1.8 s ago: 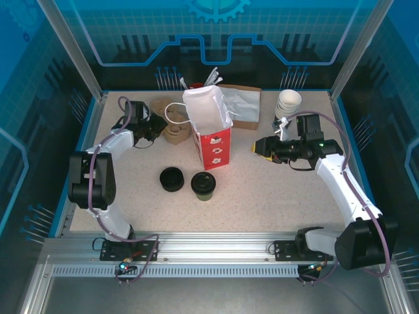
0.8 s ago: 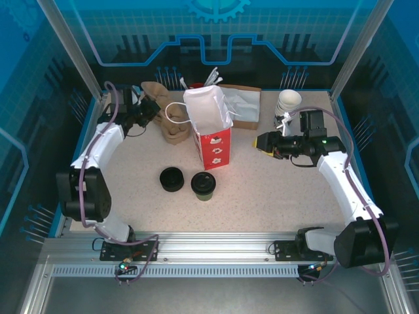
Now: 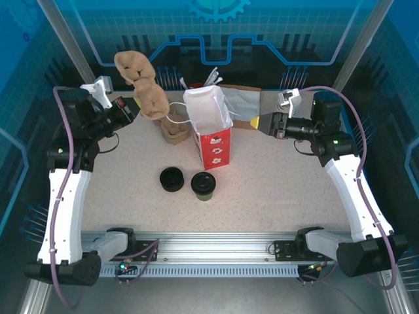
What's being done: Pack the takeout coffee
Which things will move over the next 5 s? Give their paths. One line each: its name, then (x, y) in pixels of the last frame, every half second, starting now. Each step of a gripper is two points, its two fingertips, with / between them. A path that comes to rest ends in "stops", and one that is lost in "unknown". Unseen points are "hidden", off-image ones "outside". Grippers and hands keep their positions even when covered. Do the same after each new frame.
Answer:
brown pulp cup carrier: (143, 85) (184, 92) (200, 97) (207, 99) (213, 99) (230, 116) (228, 126) (226, 136) (221, 139) (210, 133) (198, 126)
robot's left gripper: (138, 102)/(139, 102) (171, 113)/(171, 113) (183, 119)/(183, 119) (189, 120)/(189, 120) (184, 117)/(189, 123) (195, 112)/(203, 126) (221, 125)/(228, 143) (224, 130)/(228, 145) (226, 134)/(228, 144) (222, 131)/(224, 139) (196, 113)/(200, 119)
robot's right gripper: (252, 122)/(255, 123) (229, 125)/(230, 121) (226, 127)/(226, 121) (224, 126)/(224, 125) (231, 124)/(232, 123) (246, 136)/(246, 136) (243, 150)/(244, 150) (241, 155)/(241, 155) (241, 155)/(241, 155) (245, 149)/(248, 149) (243, 117)/(250, 116)

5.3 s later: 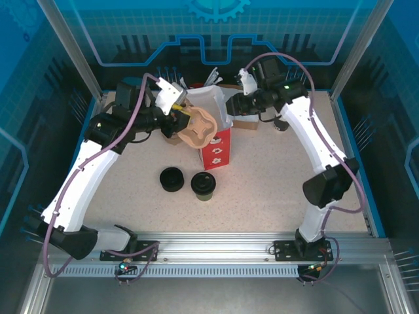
brown pulp cup carrier: (192, 122) (193, 123) (194, 124) (211, 130) (231, 138) (240, 144) (242, 148) (241, 152) (240, 155) (241, 158) (244, 160)
red and white paper bag: (210, 128) (213, 129) (216, 130) (230, 142) (248, 156) (252, 159) (251, 159) (250, 160) stops
robot's left gripper: (186, 112)/(191, 116) (184, 113)/(189, 117) (187, 113)/(192, 118) (202, 119)/(206, 124) (227, 128)/(230, 132) (237, 133)/(239, 137) (239, 140)/(241, 144) (238, 143)/(240, 147) (237, 144)/(239, 148) (238, 150)/(241, 154) (244, 154)/(246, 159)
robot's right gripper: (228, 110)/(236, 110) (221, 114)/(231, 112) (226, 115)/(227, 115) (247, 125)/(247, 125) (261, 143)/(262, 143) (260, 145)/(261, 145) (261, 145)/(261, 145) (259, 146)/(260, 146) (257, 148)/(258, 148) stops

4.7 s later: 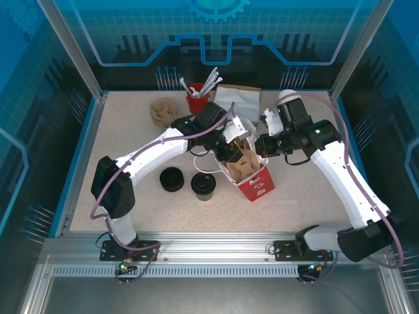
brown pulp cup carrier: (242, 160) (245, 160) (247, 160) (248, 160) (250, 160) (252, 161) (255, 161) (259, 158) (254, 156) (251, 154) (258, 154)
red and white paper bag: (246, 162) (248, 161) (251, 160) (253, 160) (256, 160) (257, 159) (258, 159) (259, 154) (255, 153) (253, 154) (259, 149)
robot's left gripper: (240, 153)/(243, 158) (245, 155)/(248, 160) (251, 155)/(253, 160) (249, 151)/(251, 156) (245, 150)/(247, 155) (248, 153)/(250, 160) (247, 149)/(252, 162) (242, 136)/(251, 151) (228, 129)/(239, 146) (225, 136)/(236, 149) (244, 138)/(254, 142)
robot's right gripper: (256, 149)/(257, 149) (258, 150)/(259, 149) (262, 150)/(263, 149) (269, 149)/(269, 149) (274, 148)/(275, 148) (274, 149)/(275, 149) (275, 150)/(275, 150) (278, 149)/(279, 149) (277, 153)/(277, 153) (274, 155)/(274, 154) (277, 152)/(278, 152)

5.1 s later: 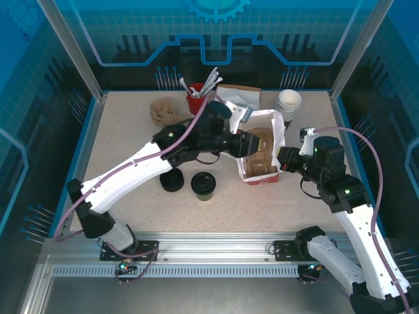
brown pulp cup carrier: (260, 154) (262, 159) hidden hidden hidden hidden hidden hidden hidden (246, 161) (250, 160)
red and white paper bag: (261, 148) (263, 153) (260, 154) (258, 155) (257, 156) (256, 158) (254, 160) (253, 160) (255, 161) (249, 154) (250, 151)
robot's left gripper: (249, 140)/(259, 143) (261, 152)/(271, 153) (257, 164)/(264, 164) (257, 169)/(264, 169) (257, 174)/(263, 174) (258, 179)/(264, 179) (257, 184)/(263, 183) (259, 183)/(264, 183) (262, 183)/(267, 182) (252, 170)/(259, 169) (249, 159)/(257, 159)
robot's right gripper: (279, 150)/(280, 150) (281, 153)/(282, 153) (278, 155)/(278, 155) (275, 156)/(276, 156) (272, 155)/(272, 155) (270, 156)/(270, 156) (265, 156)/(266, 156) (263, 155)/(263, 155) (263, 155)/(263, 155) (270, 151)/(271, 151) (269, 152)/(270, 152)

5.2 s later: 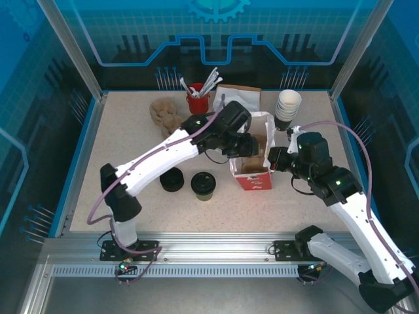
red and white paper bag: (253, 151) (253, 156) (252, 160) (258, 150) stops
robot's left gripper: (248, 153)/(256, 152) (206, 137)/(214, 136) (194, 141)/(202, 139) (192, 141)/(200, 139) (191, 146)/(200, 143) (188, 148)/(199, 146) (183, 151)/(195, 150) (190, 169)/(210, 175) (192, 177)/(215, 187) stops
robot's right gripper: (270, 152)/(271, 152) (269, 162)/(270, 162) (269, 169)/(270, 169) (274, 157)/(274, 157) (274, 146)/(274, 146) (279, 142)/(289, 151) (284, 117)/(299, 121) (277, 117)/(291, 118) (278, 122)/(292, 122) stops

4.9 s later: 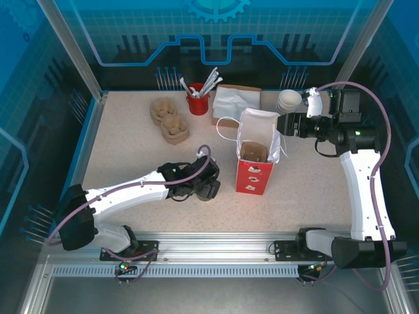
brown pulp cup carrier: (253, 162) (253, 162) (253, 162) (253, 162) (253, 162) (253, 162) (253, 162) (252, 161) (251, 159) (249, 152) (245, 152)
red and white paper bag: (257, 151) (257, 151) (257, 151) (257, 151) (257, 151) (257, 151) (257, 151) (257, 151) (255, 149) (249, 144) (244, 145)
green coffee cup with black lid: (204, 186) (204, 186) (204, 186) (201, 181) (197, 176) (194, 172) (195, 173) (196, 172) (197, 170) (198, 163) (197, 156)
robot's left gripper: (194, 178)/(213, 186) (195, 178)/(213, 186) (197, 179)/(213, 185) (195, 178)/(210, 183) (187, 166)/(203, 170) (182, 164)/(199, 168) (183, 163)/(199, 167) (185, 163)/(201, 167) (186, 163)/(202, 167) (186, 153)/(202, 158) (183, 144)/(199, 150)
robot's right gripper: (277, 122)/(291, 122) (278, 122)/(292, 122) (278, 119)/(292, 120) (277, 116)/(290, 116) (272, 106)/(284, 102) (264, 107)/(273, 100) (257, 117)/(262, 109) (258, 118)/(260, 114) (256, 114)/(256, 114) (256, 112)/(256, 111) (251, 115)/(252, 115)

